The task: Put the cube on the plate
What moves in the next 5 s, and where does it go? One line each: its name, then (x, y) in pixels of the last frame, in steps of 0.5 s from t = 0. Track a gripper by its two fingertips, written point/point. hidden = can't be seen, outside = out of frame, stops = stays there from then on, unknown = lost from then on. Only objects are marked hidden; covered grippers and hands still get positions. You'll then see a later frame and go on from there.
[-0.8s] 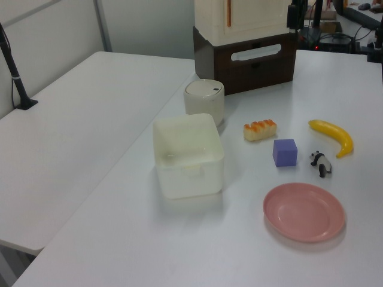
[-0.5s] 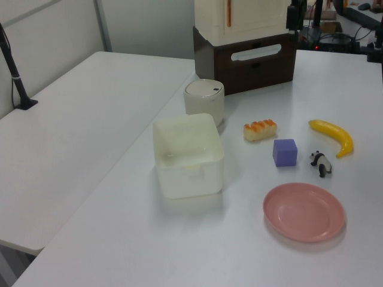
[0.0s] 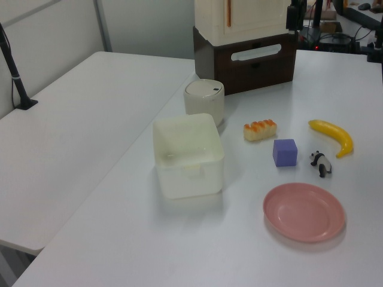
purple cube: (285, 152) (285, 152) (285, 152) (285, 152) (285, 152) (285, 153) (285, 154) (286, 162) (292, 201) (294, 214) (294, 214)
gripper: (299, 31)/(293, 42) (294, 40)/(288, 51) (285, 60)/(283, 73) (285, 90)/(286, 105) (287, 107)/(290, 123) (281, 134)/(285, 151) (281, 146)/(283, 156) (280, 153)/(286, 165) (291, 176)/(302, 194) (277, 128)/(282, 149) (277, 54)/(264, 68)

